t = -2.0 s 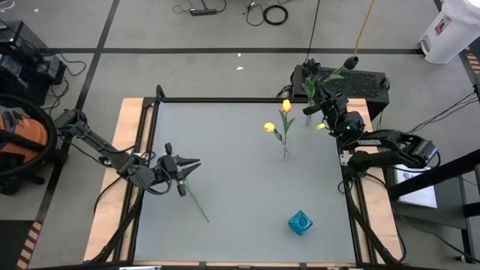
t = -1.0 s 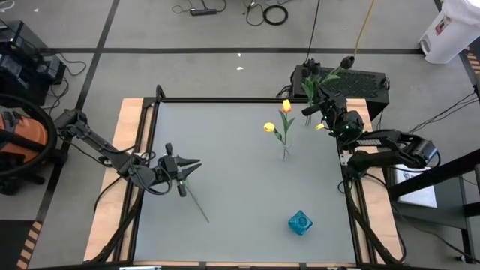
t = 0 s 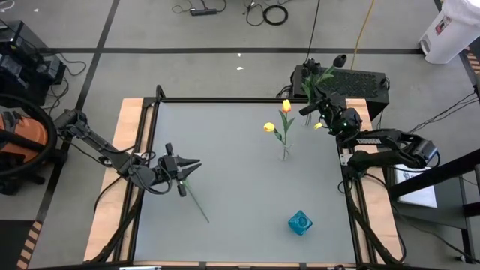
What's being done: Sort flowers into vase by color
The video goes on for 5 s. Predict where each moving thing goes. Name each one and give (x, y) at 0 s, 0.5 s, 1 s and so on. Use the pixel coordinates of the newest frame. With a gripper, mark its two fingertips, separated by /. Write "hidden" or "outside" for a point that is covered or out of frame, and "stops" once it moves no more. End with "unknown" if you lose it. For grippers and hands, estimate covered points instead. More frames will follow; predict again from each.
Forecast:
black tulip: (326, 76) (323, 79) (319, 82) (316, 85) (317, 90) (319, 97) (321, 104) (324, 112) (323, 114) (321, 115) (320, 117)
robot's right gripper: (310, 81)/(310, 81) (308, 82)/(311, 81) (305, 84)/(312, 80) (306, 86)/(314, 81) (309, 90)/(320, 83) (312, 94)/(324, 87) (315, 101)/(326, 93) (320, 106)/(331, 98) (322, 112)/(332, 105) (318, 119)/(325, 112) (318, 120)/(324, 114)

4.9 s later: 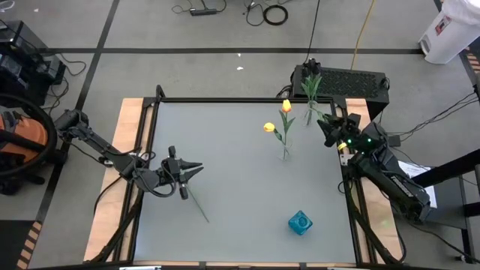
robot's left gripper: (203, 165)/(204, 168) (203, 165)/(204, 168) (203, 165)/(204, 168) (202, 163)/(203, 166) (204, 180)/(205, 182) (196, 194)/(197, 195) (183, 200)/(185, 200) (185, 197)/(188, 197) (194, 201)/(196, 201) stops
robot's right gripper: (318, 120)/(324, 115) (334, 113)/(342, 107) (345, 122)/(350, 113) (342, 146)/(341, 132) stops

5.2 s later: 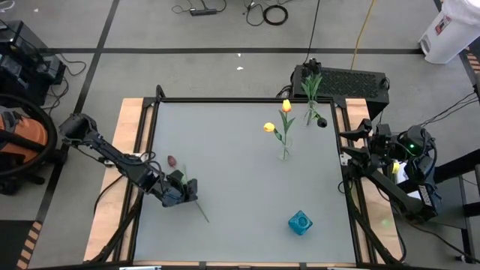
robot's left gripper: (195, 199)/(198, 198) (197, 197)/(199, 196) (198, 192)/(200, 191) (198, 201)/(201, 200) (191, 200)/(194, 200) (191, 202)/(196, 200) (192, 200)/(198, 197) (188, 195)/(194, 193) (186, 190)/(193, 187) (184, 185)/(190, 183) (181, 183)/(187, 181)

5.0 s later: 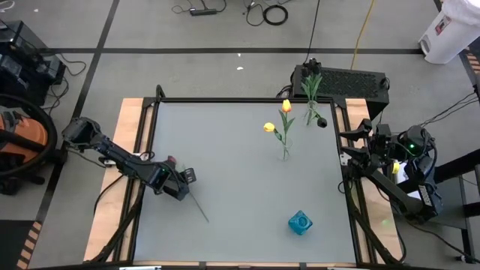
dark red tulip: (187, 186) (187, 186) (191, 184) (197, 181) (208, 171) (221, 165) (229, 159) (235, 159) (237, 154) (237, 158) (237, 161)
robot's left gripper: (181, 183)/(187, 181) (182, 183)/(189, 181) (189, 182)/(190, 182) (198, 180)/(198, 180) (209, 173)/(209, 173) (223, 172)/(223, 172) (230, 167)/(231, 168) (236, 167)/(236, 168) (238, 161)/(238, 162) (237, 167)/(237, 167) (236, 169)/(237, 170)
robot's right gripper: (340, 147)/(339, 135) (340, 147)/(339, 135) (340, 147)/(339, 135) (340, 147)/(339, 135) (340, 147)/(339, 135) (340, 147)/(339, 135) (342, 149)/(337, 136) (344, 146)/(335, 132) (327, 151)/(314, 138) (323, 200)/(307, 185) (326, 224)/(312, 207)

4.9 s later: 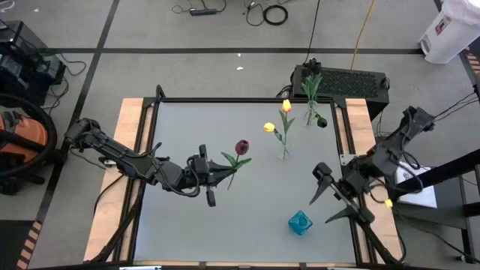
dark red tulip: (237, 160) (237, 161) (254, 167) (270, 173) (286, 177) (297, 176) (301, 180) (303, 181) stops
robot's left gripper: (237, 169)/(237, 170) (236, 170)/(237, 170) (246, 173)/(246, 173) (265, 177)/(265, 177) (286, 184)/(286, 184) (296, 182)/(296, 182) (301, 186)/(300, 186) (301, 186)/(301, 187) (300, 187)/(300, 188) (300, 187)/(300, 188) (301, 186)/(300, 191)
robot's right gripper: (327, 221)/(312, 204) (320, 231)/(309, 211) (308, 199)/(306, 179) (306, 193)/(305, 174) (301, 182)/(303, 163) (304, 193)/(302, 173) (301, 189)/(300, 169) (297, 194)/(296, 174) (297, 191)/(297, 176) (297, 184)/(297, 182) (297, 183)/(297, 183)

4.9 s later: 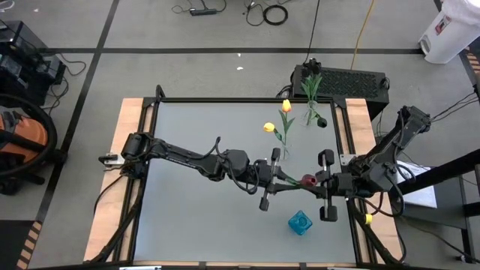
dark red tulip: (305, 184) (311, 173) (329, 174) (334, 159) (333, 157) (332, 172) (331, 185) (329, 190) (323, 197) (318, 205) (313, 212)
robot's left gripper: (301, 186)/(300, 190) (298, 184)/(296, 192) (282, 166)/(283, 174) (245, 138)/(248, 145) (211, 142)/(214, 148) (208, 157)/(210, 163) (207, 163)/(208, 169) (207, 164)/(208, 169) (207, 164)/(208, 169) (210, 167)/(212, 173) (210, 167)/(212, 173)
robot's right gripper: (297, 183)/(297, 183) (305, 175)/(305, 175) (321, 175)/(321, 175) (329, 158)/(329, 158) (327, 158)/(327, 158) (325, 173)/(325, 173) (326, 189)/(326, 189) (326, 190)/(326, 190) (320, 198)/(320, 198) (313, 208)/(313, 208) (309, 215)/(308, 214)

